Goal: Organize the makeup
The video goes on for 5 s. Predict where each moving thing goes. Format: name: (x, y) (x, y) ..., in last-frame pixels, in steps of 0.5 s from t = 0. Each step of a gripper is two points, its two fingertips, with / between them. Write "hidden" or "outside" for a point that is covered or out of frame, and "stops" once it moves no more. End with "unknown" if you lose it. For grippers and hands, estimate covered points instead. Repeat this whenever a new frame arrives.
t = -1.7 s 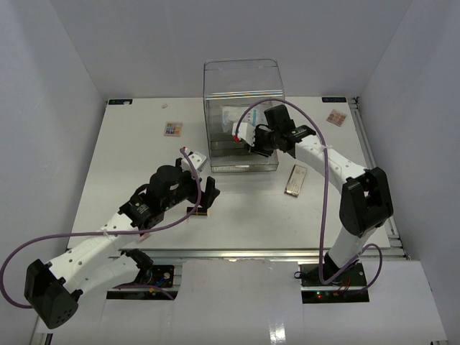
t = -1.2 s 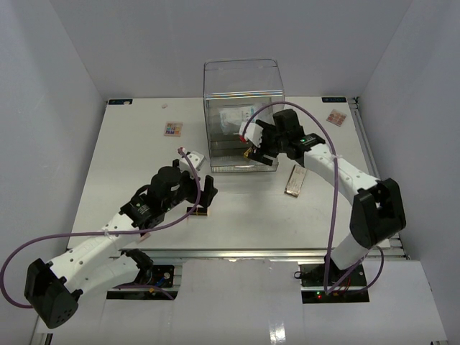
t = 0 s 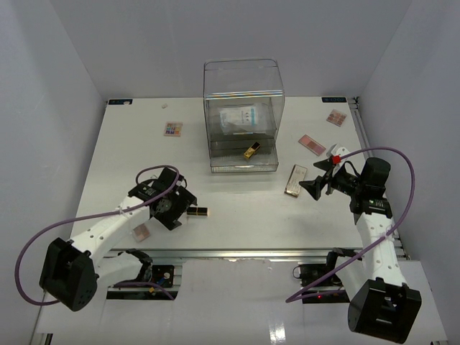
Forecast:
black and gold lipstick: (198, 211) (199, 210) (201, 209) (206, 197) (217, 170) (226, 152) (231, 155) (233, 156) (233, 155) hidden hidden
clear organizer drawer: (244, 156) (244, 156) (244, 156) (244, 156) (244, 156) (244, 156) (244, 156) (244, 156) (244, 155) (242, 141) (241, 134)
robot's left gripper: (180, 223)/(195, 205) (185, 220)/(198, 204) (192, 212)/(200, 201) (199, 200)/(203, 195) (216, 159)/(220, 156) (220, 150)/(222, 144) (222, 149)/(229, 134) (213, 155)/(221, 158) (189, 167)/(202, 171) stops
robot's right gripper: (299, 181)/(313, 164) (300, 181)/(314, 163) (299, 182)/(313, 164) (299, 182)/(313, 164) (299, 182)/(313, 164) (300, 182)/(314, 164) (298, 185)/(311, 166) (272, 208)/(271, 191) (250, 185)/(249, 181) (249, 169)/(252, 150) (244, 167)/(249, 145)

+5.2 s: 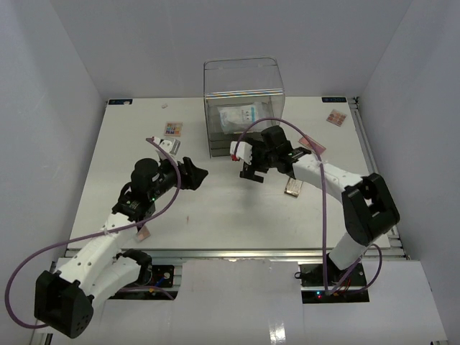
clear organizer drawer: (241, 142) (241, 142) (241, 142) (241, 141) (240, 155) (241, 167) stops
robot's left gripper: (192, 167)/(207, 171) (223, 179)/(232, 172) (234, 158)/(238, 150) (236, 148)/(236, 147) (236, 160)/(236, 160) (235, 185)/(236, 182) (228, 201)/(231, 188) (206, 179)/(214, 179) (194, 164)/(216, 170) (186, 165)/(209, 174) (182, 165)/(205, 174)
robot's right gripper: (246, 175)/(249, 153) (301, 164)/(310, 148) (306, 167)/(315, 152) (306, 167)/(315, 152) (306, 169)/(316, 154) (307, 170)/(317, 156) (295, 176)/(308, 161) (291, 176)/(310, 173) (288, 177)/(308, 178) (288, 174)/(308, 175) (288, 173)/(309, 172)

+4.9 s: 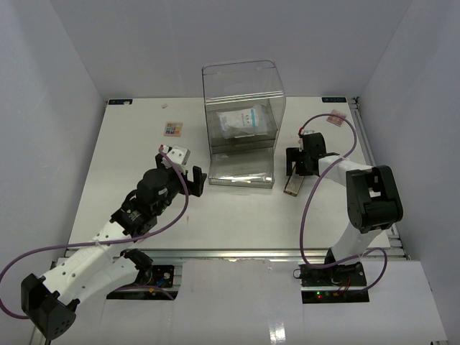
long beige palette: (295, 180) (294, 180) (295, 180) (296, 180) (272, 176) (255, 168) (252, 171) stops
robot's left gripper: (182, 165)/(205, 174) (180, 164)/(203, 172) (178, 163)/(202, 171) (177, 162)/(201, 170) (176, 162)/(200, 169) (173, 161)/(197, 168) (172, 161)/(196, 167) (166, 162)/(187, 160) (163, 138)/(182, 134) (166, 128)/(182, 129) (166, 125)/(185, 127)
robot's right gripper: (289, 172)/(309, 172) (284, 179)/(303, 177) (287, 179)/(302, 177) (290, 173)/(303, 168) (262, 178)/(268, 165) (246, 167)/(247, 153) (250, 175)/(253, 152) (301, 159)/(316, 142) (303, 168)/(316, 150) stops

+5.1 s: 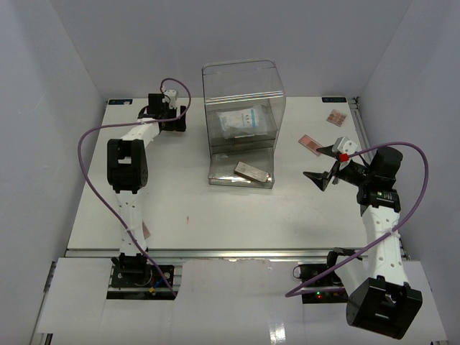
multicolor eyeshadow palette: (173, 129) hidden hidden hidden hidden (173, 140) (208, 168) hidden hidden hidden hidden
robot's left gripper: (166, 125)/(185, 127) (166, 124)/(184, 128) (165, 124)/(183, 129) (166, 124)/(184, 128) (168, 127)/(183, 129) (165, 149)/(180, 146) (190, 172)/(203, 171) (229, 176)/(245, 180) (226, 164)/(243, 166) (222, 167)/(243, 169) (224, 158)/(244, 166)
robot's right gripper: (303, 171)/(316, 149) (303, 171)/(316, 149) (303, 171)/(316, 149) (303, 171)/(316, 149) (303, 171)/(316, 149) (305, 171)/(318, 151) (308, 174)/(322, 156) (309, 174)/(323, 155) (308, 175)/(322, 156) (310, 175)/(325, 157) (316, 171)/(334, 158)

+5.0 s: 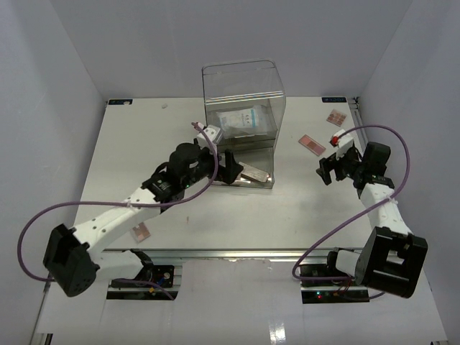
pink blush palette: (312, 144) (312, 144) (312, 144) (312, 144) (312, 146) (305, 151) (277, 166) (256, 169) (259, 160) stops
robot's left gripper: (221, 157)/(241, 166) (194, 168)/(215, 180) (194, 168)/(214, 180) (193, 168)/(213, 179) (192, 167)/(213, 178) (191, 167)/(211, 178) (191, 166)/(211, 177) (187, 165)/(208, 175) stops
robot's right gripper: (316, 170)/(334, 157) (313, 136)/(326, 123) (309, 144)/(321, 133) (306, 149)/(316, 137) (306, 152)/(314, 140) (307, 156)/(313, 149) (274, 175)/(275, 163) (248, 174)/(249, 163) (255, 169)/(259, 148) (269, 181)/(271, 158) (317, 144)/(337, 136)

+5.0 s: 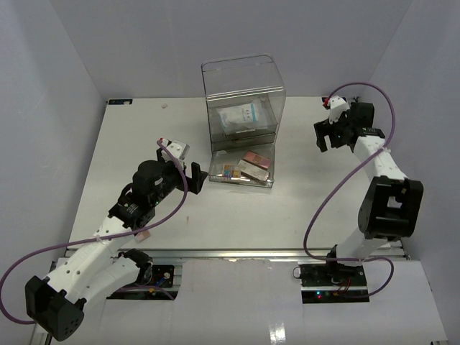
square pink eyeshadow palette: hidden (336, 117) (336, 117) (336, 117) (336, 117) (335, 118) (334, 118) (326, 135) (302, 147) (272, 156) (262, 157)
robot's right gripper: (317, 144)/(337, 136) (328, 112)/(349, 115) (330, 109)/(349, 116) (333, 115)/(351, 123) (328, 115)/(345, 123) (327, 115)/(344, 123) (328, 115)/(341, 122) (319, 133)/(332, 138) (307, 155)/(321, 158) (269, 167)/(279, 156) (258, 164)/(269, 151)

